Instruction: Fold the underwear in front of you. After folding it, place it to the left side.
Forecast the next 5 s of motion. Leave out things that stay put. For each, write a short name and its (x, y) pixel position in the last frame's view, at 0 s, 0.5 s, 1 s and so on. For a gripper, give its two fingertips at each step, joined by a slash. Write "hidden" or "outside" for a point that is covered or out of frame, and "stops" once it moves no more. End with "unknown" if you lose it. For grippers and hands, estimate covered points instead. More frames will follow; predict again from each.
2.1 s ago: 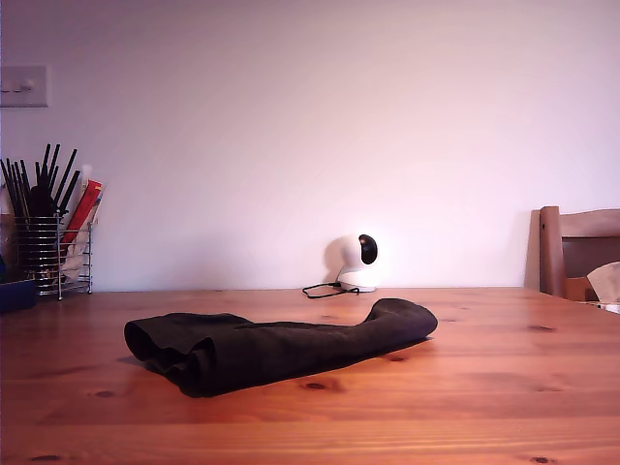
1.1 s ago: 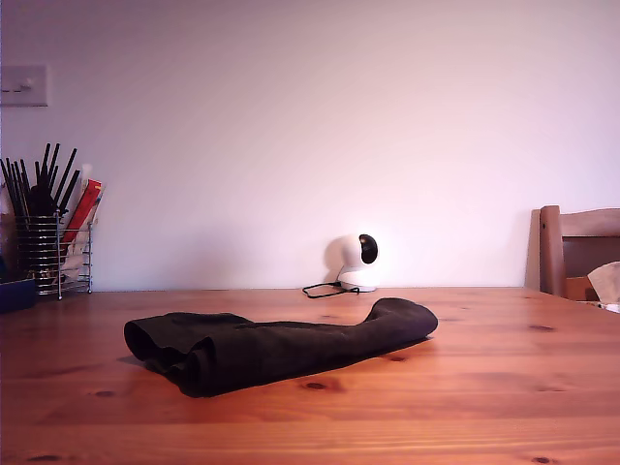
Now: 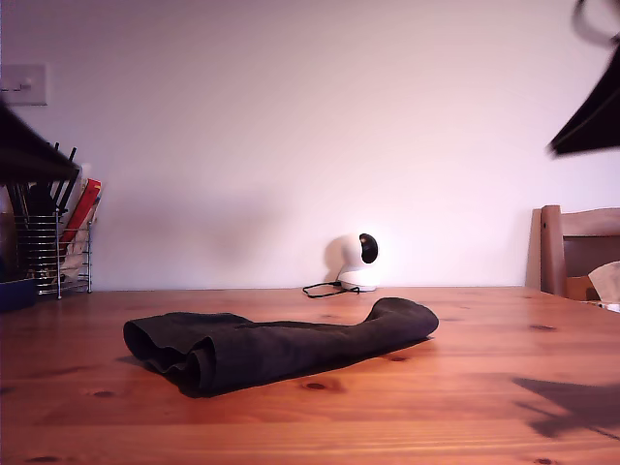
dark gray underwear: (276, 347) (276, 347) (276, 347) (279, 348) (313, 361) (320, 364) (331, 373) (332, 374) (332, 374) (341, 377) (337, 376)
robot's left gripper: (74, 171)/(74, 171) (193, 234)/(193, 234) (288, 276)/(288, 276) (293, 356)/(293, 356) (323, 379)/(323, 379) (309, 385)/(309, 385) (293, 404)/(293, 404) stops
robot's right gripper: (552, 148)/(553, 149) (469, 196)/(470, 197) (455, 207)/(456, 208) (452, 232)/(453, 233) (456, 253)/(458, 255) (475, 283)/(500, 301) (477, 316)/(510, 339) (470, 359)/(511, 382) (478, 368)/(520, 382) (511, 371)/(555, 385) (485, 375)/(530, 394)

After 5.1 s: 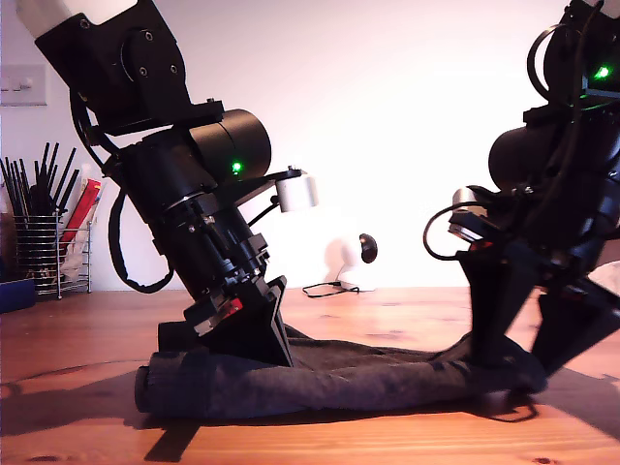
dark gray underwear: (336, 376) (338, 375) (339, 375) (367, 376) (400, 363) (397, 356) (386, 356) (378, 352) (364, 345) (351, 338) (340, 344)
robot's left gripper: (293, 405)/(293, 405) (292, 405)/(292, 405) (307, 400)/(307, 400) (376, 396)/(376, 396) (424, 365)/(424, 365) (387, 375)/(387, 375) (335, 307)/(335, 307) (259, 326)/(259, 326) (252, 372)/(252, 372) (253, 369)/(253, 369) (254, 367)/(255, 367)
robot's right gripper: (480, 373)/(524, 393) (468, 391)/(481, 397) (494, 388)/(498, 389) (542, 366)/(546, 367) (564, 315)/(568, 315) (518, 303)/(522, 303) (488, 294)/(492, 294) (488, 294)/(492, 294) (484, 293)/(487, 293) (398, 233)/(401, 233) (343, 226)/(347, 227)

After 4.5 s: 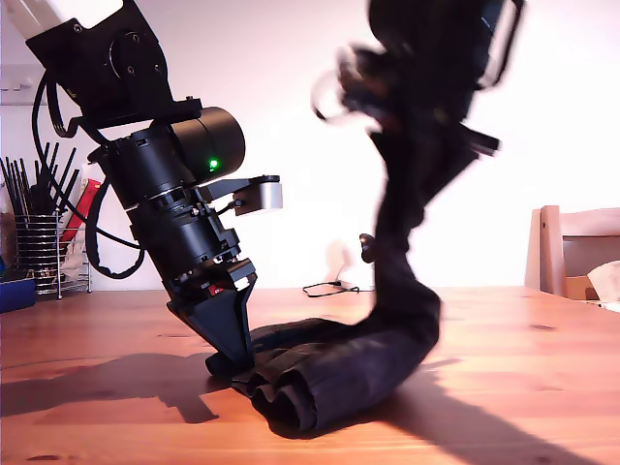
dark gray underwear: (351, 338) (340, 344) (329, 350) (318, 357) (317, 359) (314, 357) (305, 349) (298, 349) (282, 352) (252, 358) (244, 362)
robot's left gripper: (253, 369)/(253, 369) (254, 367)/(255, 367) (258, 366)/(258, 366) (252, 363)/(252, 363) (253, 366)/(253, 366) (250, 366)/(250, 366) (243, 367)/(243, 367) (234, 367)/(234, 367) (226, 369)/(226, 369) (188, 303)/(188, 303) (221, 274)/(221, 274)
robot's right gripper: (398, 233)/(401, 233) (343, 226)/(347, 227) (306, 265)/(310, 266) (275, 293)/(279, 294) (252, 325)/(262, 327) (238, 288)/(269, 301) (274, 228)/(295, 239) (308, 280)/(309, 281) (307, 334)/(308, 334) (305, 329)/(306, 329) (316, 326)/(317, 326)

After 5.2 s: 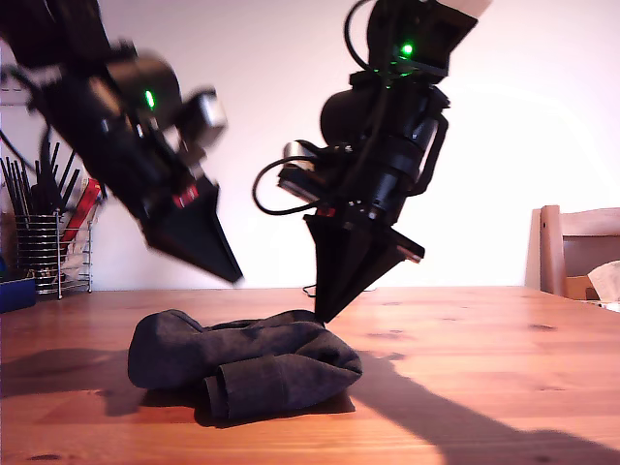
dark gray underwear: (244, 362) (244, 362) (235, 363) (128, 352) (21, 341) (0, 344) stops
robot's left gripper: (240, 282)/(241, 282) (281, 306)/(281, 306) (265, 372)/(265, 372) (149, 361)/(149, 361) outside outside outside (99, 189)/(100, 189) (171, 185)/(171, 185) (190, 138)/(190, 138) (206, 64)/(207, 64)
robot's right gripper: (319, 321)/(320, 321) (353, 238)/(354, 238) (363, 226)/(364, 226) (371, 227)/(372, 227) (377, 227)/(378, 227) (373, 225)/(374, 226) (360, 220)/(361, 220) (341, 200)/(342, 200) (347, 192)/(348, 193) (390, 111)/(391, 112) (440, 45)/(441, 46)

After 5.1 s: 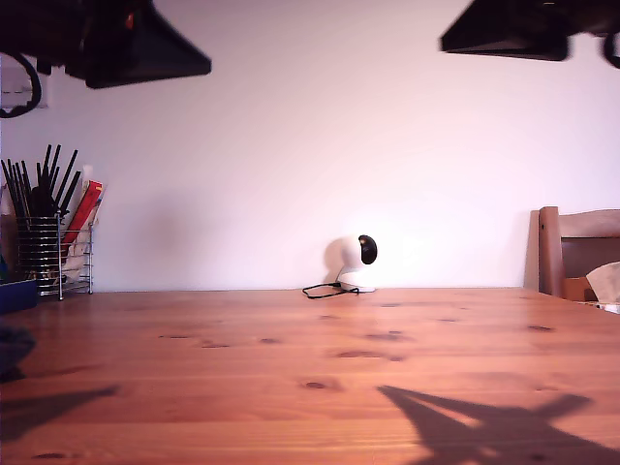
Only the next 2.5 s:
robot's left gripper: (210, 63)/(210, 63) (215, 51)/(215, 51) (142, 104)/(142, 104) (138, 125)/(138, 125) (44, 148)/(44, 148) (47, 79)/(47, 79)
robot's right gripper: (453, 41)/(454, 41) outside (520, 41)/(521, 41) (538, 74)/(539, 74) (568, 100)/(570, 100) (558, 125)/(559, 125)

